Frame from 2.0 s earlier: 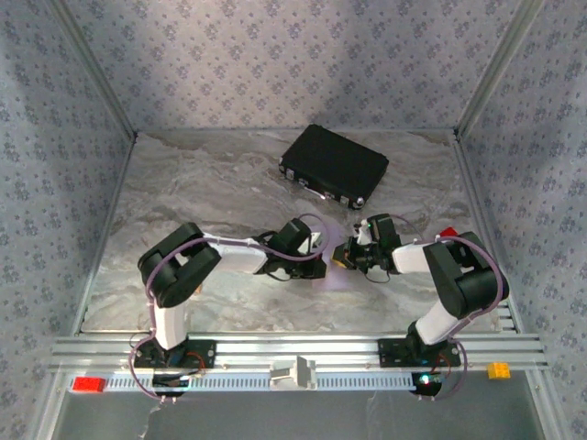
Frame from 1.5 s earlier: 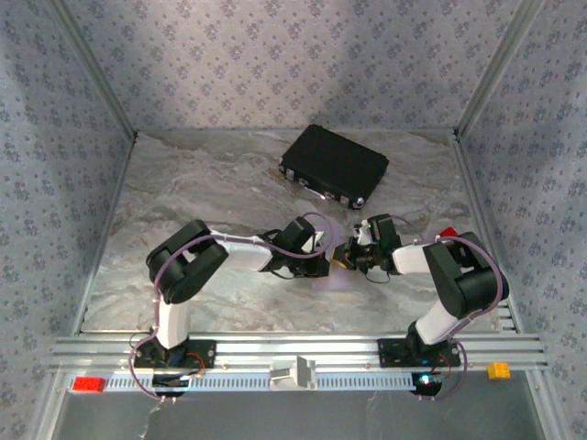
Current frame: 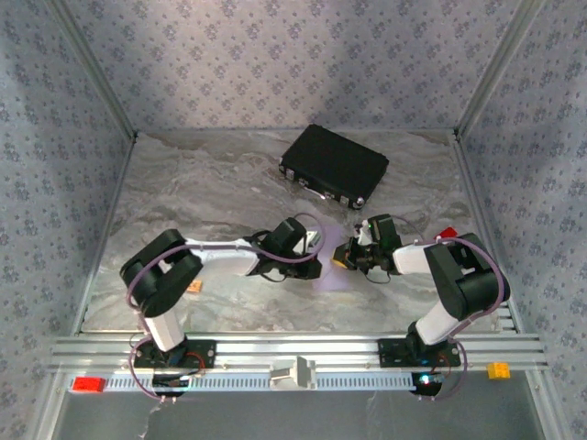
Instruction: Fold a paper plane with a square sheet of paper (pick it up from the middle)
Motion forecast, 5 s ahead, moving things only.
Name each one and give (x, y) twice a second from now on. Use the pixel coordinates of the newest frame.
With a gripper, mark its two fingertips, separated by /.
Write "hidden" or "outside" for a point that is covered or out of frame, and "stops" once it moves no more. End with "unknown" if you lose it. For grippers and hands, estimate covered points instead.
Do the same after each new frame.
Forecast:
robot's left gripper: (320, 273)/(320, 273) (320, 279)/(320, 279) (320, 278)/(320, 278) (320, 278)/(320, 278) (315, 279)/(315, 279) (318, 259)/(319, 259) (315, 266)/(315, 266) stops
robot's right gripper: (332, 258)/(333, 258) (332, 258)/(332, 258) (326, 268)/(326, 268) (341, 251)/(341, 252) (348, 242)/(349, 243) (338, 266)/(343, 269) (336, 276)/(344, 281) (332, 274)/(342, 280) (327, 264)/(337, 270) (330, 258)/(337, 263) (335, 259)/(338, 262)

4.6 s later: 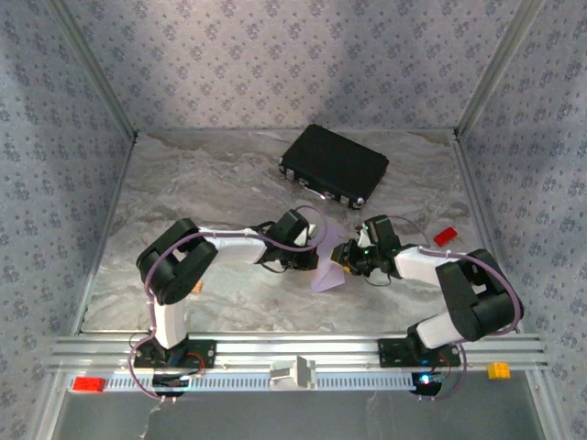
lilac sheet of paper: (326, 256) (327, 256) (330, 254) (333, 253) (337, 251) (332, 253) (327, 256) (321, 260) (321, 260) (321, 260) (316, 260)
robot's left gripper: (316, 266)/(316, 266) (316, 266)/(316, 266) (315, 266)/(315, 266) (310, 264)/(314, 264) (288, 249)/(294, 249) (262, 245)/(269, 244) (223, 247)/(233, 243) (213, 251)/(225, 245) (257, 251)/(266, 248) (277, 250)/(284, 246) (286, 252)/(295, 249)
robot's right gripper: (331, 258)/(337, 263) (335, 258)/(338, 261) (334, 257)/(336, 259) (336, 258)/(336, 258) (340, 249)/(340, 249) (352, 243)/(353, 243) (338, 249)/(340, 249) (299, 259)/(311, 256) (337, 253)/(344, 256) (330, 260)/(332, 261) (326, 264)/(328, 265)

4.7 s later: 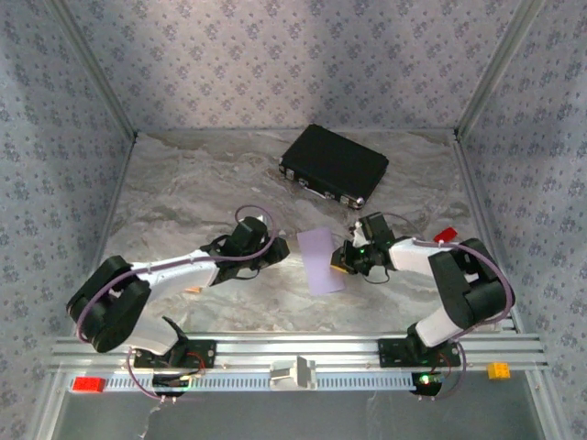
lilac sheet of paper: (321, 260) (313, 259) (314, 258) (313, 258) (313, 258) (313, 258) (311, 258) (306, 255) stops
robot's left gripper: (279, 253)/(287, 249) (291, 256)/(299, 252) (294, 260)/(302, 256) (298, 258)/(305, 255) (297, 258)/(303, 255) (299, 258)/(300, 257) (296, 256)/(296, 256) stops
robot's right gripper: (331, 263)/(333, 265) (322, 263)/(324, 265) (322, 263)/(324, 264) (322, 263)/(324, 264) (322, 263)/(324, 264) (322, 262)/(324, 264) (324, 255)/(331, 258) (301, 281)/(313, 269) (293, 290)/(302, 273) (295, 284)/(301, 273) (297, 281)/(300, 275)

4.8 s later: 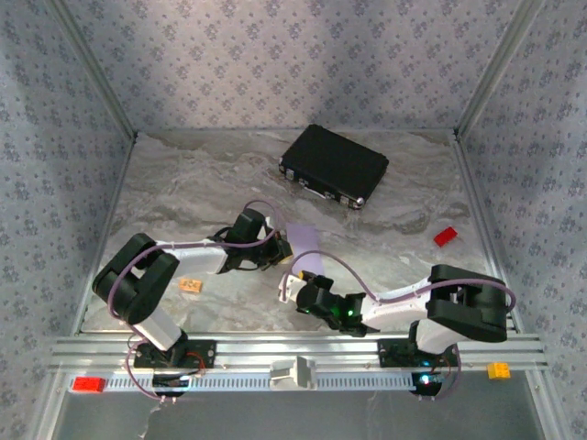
robot's left gripper: (292, 254)/(293, 254) (292, 254)/(293, 254) (282, 259)/(293, 251) (264, 254)/(281, 245) (268, 252)/(278, 246) (287, 243)/(291, 241) (295, 252)/(297, 251) stops
robot's right gripper: (297, 281)/(300, 275) (298, 278)/(299, 276) (300, 275)/(300, 275) (298, 271)/(299, 271) (292, 277)/(292, 277) (295, 281)/(295, 281) (298, 279)/(298, 279) (307, 271)/(307, 271) (310, 270)/(310, 270) stops

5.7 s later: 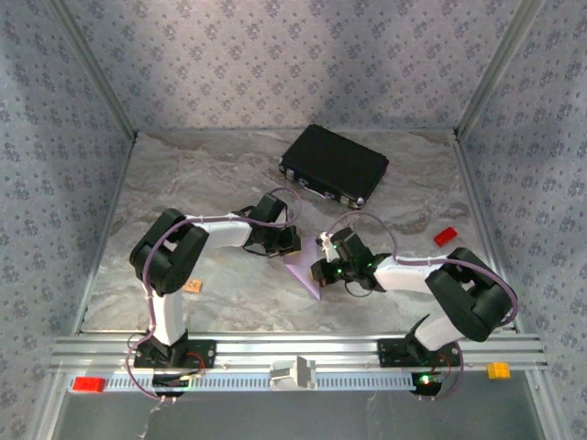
robot's left gripper: (299, 250)/(300, 250) (299, 250)/(300, 250) (299, 250)/(300, 250) (299, 250)/(300, 250) (298, 250)/(299, 250) (298, 250)/(299, 250) (293, 242)/(301, 240) (300, 268)/(301, 268) (304, 270)/(304, 270) (300, 275)/(300, 275) (301, 275)/(301, 275)

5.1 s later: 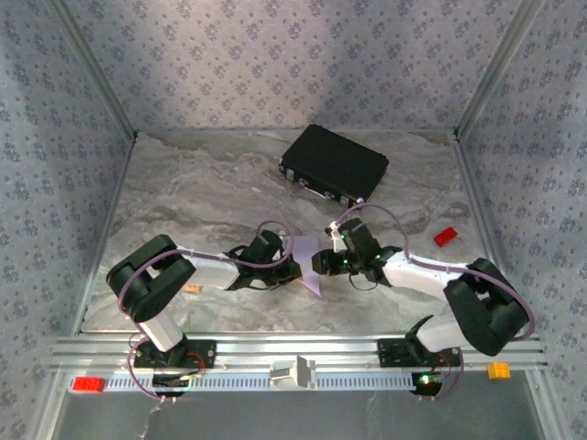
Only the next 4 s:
robot's right gripper: (313, 263)/(322, 262) (304, 282)/(305, 282) (304, 289)/(305, 288) (306, 292)/(308, 291) (313, 300)/(316, 299) (301, 285)/(303, 285) (310, 297)/(312, 297) (312, 293)/(314, 293) (308, 289)/(310, 289)

